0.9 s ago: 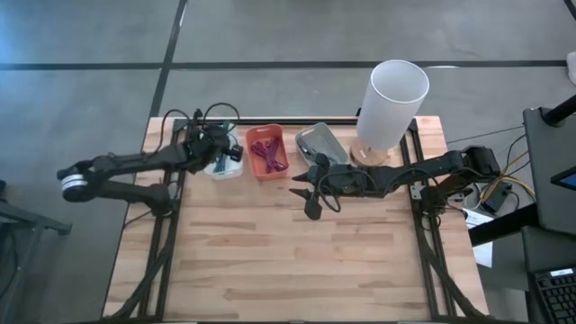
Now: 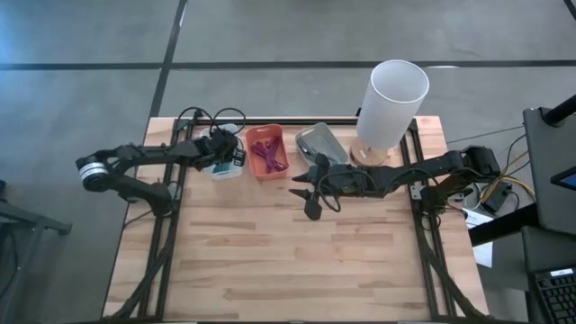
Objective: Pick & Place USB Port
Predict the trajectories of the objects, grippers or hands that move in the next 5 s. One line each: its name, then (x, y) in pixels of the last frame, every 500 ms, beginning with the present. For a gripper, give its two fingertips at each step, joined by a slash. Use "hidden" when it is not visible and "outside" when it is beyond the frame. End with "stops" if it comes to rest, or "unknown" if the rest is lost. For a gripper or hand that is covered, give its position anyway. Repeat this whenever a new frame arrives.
robot's left gripper: (227, 148)/(230, 149) (228, 145)/(233, 147) (241, 137)/(246, 141) (238, 148)/(242, 153) (234, 155)/(237, 161) (229, 161)/(231, 167) (226, 162)/(227, 169) stops
robot's right gripper: (290, 190)/(293, 181) (290, 190)/(293, 181) (293, 187)/(295, 178) (313, 184)/(315, 174) (338, 187)/(338, 177) (352, 194)/(351, 183) (360, 201)/(358, 191) (367, 201)/(364, 191) stops

